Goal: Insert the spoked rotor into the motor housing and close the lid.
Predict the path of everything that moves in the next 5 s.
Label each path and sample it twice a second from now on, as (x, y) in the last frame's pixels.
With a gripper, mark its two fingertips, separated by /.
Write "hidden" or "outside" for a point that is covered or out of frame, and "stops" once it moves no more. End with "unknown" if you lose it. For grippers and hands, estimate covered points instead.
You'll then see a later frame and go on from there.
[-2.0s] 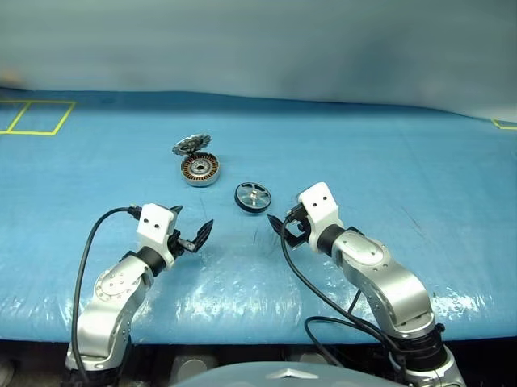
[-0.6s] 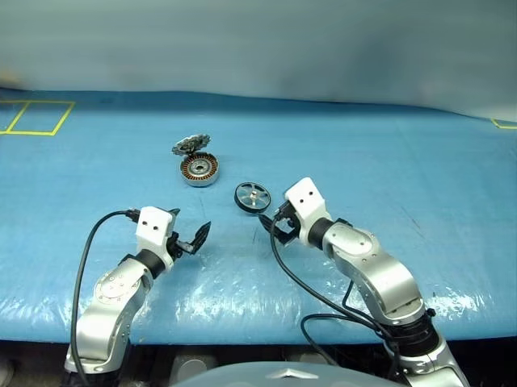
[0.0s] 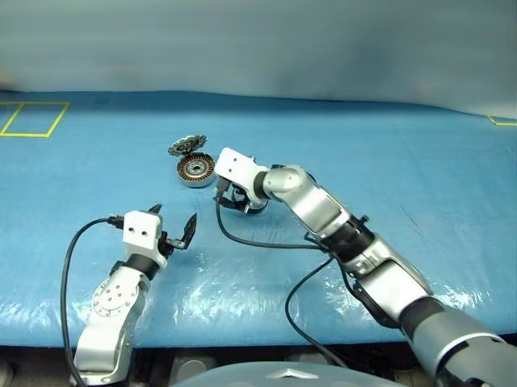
left gripper: (162, 204)/(196, 214) (158, 230)/(195, 236) (154, 221)/(192, 228) (164, 184)/(189, 205) (187, 158)/(193, 195) (193, 157)/(189, 197) (198, 154)/(190, 192) (200, 148)/(191, 185) (205, 154)/(196, 191) stops
right gripper: (213, 198)/(233, 168) (183, 195)/(199, 164) (172, 182)/(193, 151) (220, 213)/(245, 183) (253, 241)/(283, 217) (257, 240)/(288, 220) stops

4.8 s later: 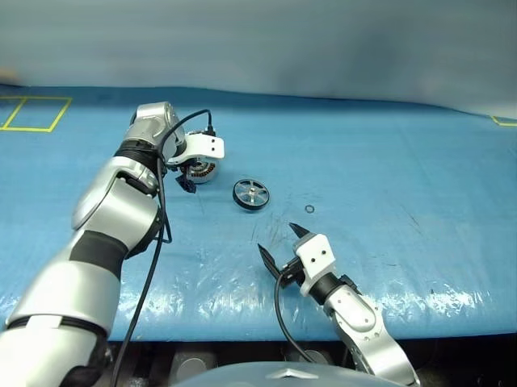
round motor housing: (199, 168) (198, 166) (198, 169) (199, 175) (200, 190) (201, 215) (201, 225) stops
silver motor lid: (191, 143) hidden hidden hidden hidden hidden (200, 198) stops
left gripper: (204, 155)/(195, 192) (203, 157)/(195, 188) (201, 166)/(196, 189) (201, 177)/(198, 191) (201, 192)/(198, 207) (201, 218)/(198, 234) (203, 221)/(192, 253) (203, 217)/(188, 259) (227, 221)/(227, 262) (246, 224)/(268, 258) (224, 226)/(253, 248)
right gripper: (258, 244)/(289, 223) (258, 245)/(289, 224) (258, 244)/(289, 223) (258, 240)/(289, 220) (253, 235)/(284, 214) (250, 234)/(280, 215) (249, 234)/(279, 215) (247, 233)/(277, 214) (260, 228)/(291, 212) (281, 216)/(316, 208) (293, 210)/(320, 207)

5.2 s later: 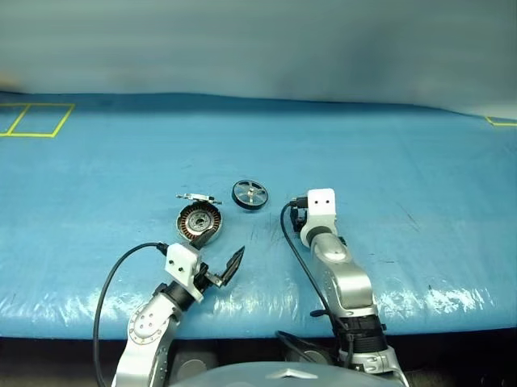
silver motor lid: (200, 198) (208, 202) (208, 202) (208, 202) (209, 200) (212, 198) stops
small dark ring washer: hidden hidden (261, 235) (251, 242) (246, 243) (245, 241) (235, 234) (221, 223) (209, 219) (207, 220) hidden
left gripper: (216, 228)/(245, 246) (193, 223)/(225, 237) (145, 230)/(181, 242) (129, 215)/(164, 220) (139, 216)/(172, 220) (158, 224)/(189, 234) (171, 230)/(202, 243) (181, 237)/(212, 251) (184, 238)/(217, 252) stops
right gripper: (297, 209)/(317, 207) (298, 225)/(307, 223) (262, 236)/(271, 229) (245, 244)/(252, 236) (240, 246)/(247, 237) (239, 244)/(247, 236) (230, 237)/(237, 230) (217, 226)/(225, 219) (206, 223)/(213, 216) stops

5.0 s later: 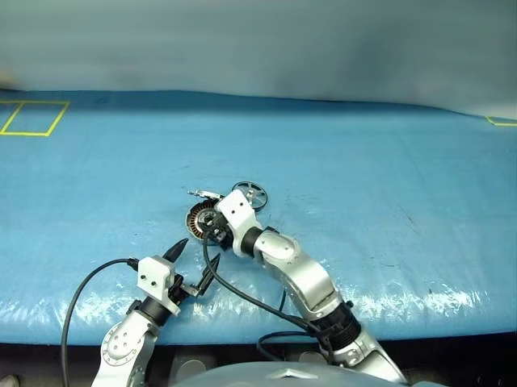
spoked rotor: (251, 196) (251, 196) (251, 196) (251, 196) (251, 196) (250, 196) (248, 197) (248, 197) (250, 196) (269, 213) (228, 220)
right gripper: (207, 223)/(213, 217) (203, 225)/(217, 214) (204, 224)/(218, 212) (219, 222)/(233, 209) (241, 220)/(256, 207) (257, 206)/(270, 193) (249, 204)/(260, 192) (245, 202)/(252, 192) (247, 198)/(252, 192) (266, 215)/(271, 208) (226, 222)/(230, 215)

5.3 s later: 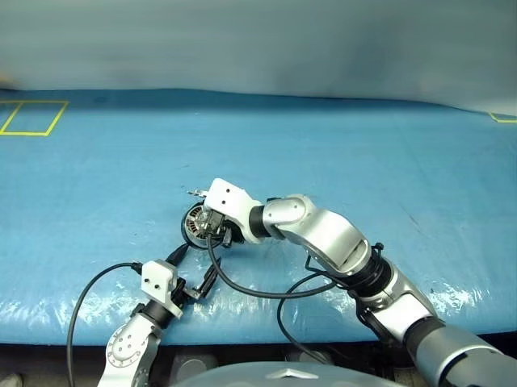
silver motor lid: (210, 196) (210, 196) (210, 196) (210, 196) (209, 196) (207, 197) (207, 197) (205, 199) (205, 210) (206, 220) (205, 220)
right gripper: (202, 227)/(206, 219) (202, 222)/(206, 215) (206, 222)/(209, 214) (206, 226)/(211, 213) (204, 227)/(214, 211) (203, 227)/(218, 212) (226, 216)/(241, 201) (238, 196)/(248, 185) (209, 212)/(212, 207) (199, 235)/(203, 231) (186, 230)/(199, 220)

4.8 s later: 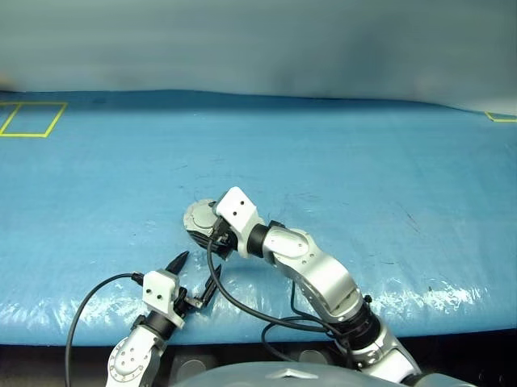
round motor housing: (207, 224) (207, 224) (206, 224) (209, 221) (215, 216) (215, 218) (214, 220) (215, 221) (217, 224) (220, 227) (221, 228)
silver motor lid: (205, 219) (205, 220) (205, 220) (208, 218) (214, 213) (215, 214) (214, 216) (215, 217) (217, 220) (220, 223) (221, 224)
left gripper: (189, 251)/(221, 264) (191, 250)/(224, 263) (191, 249)/(224, 262) (190, 248)/(223, 262) (187, 248)/(220, 261) (170, 238)/(197, 243) (166, 201)/(172, 203) (196, 201)/(200, 203) (200, 204)/(205, 207) (205, 207)/(209, 210) (207, 208)/(212, 211)
right gripper: (187, 231)/(192, 227) (185, 228)/(210, 208) (189, 228)/(217, 204) (194, 228)/(224, 202) (202, 228)/(231, 200) (205, 227)/(233, 202) (204, 228)/(233, 204) (207, 229)/(236, 206) (222, 227)/(249, 210) (236, 225)/(262, 214) (242, 225)/(248, 223)

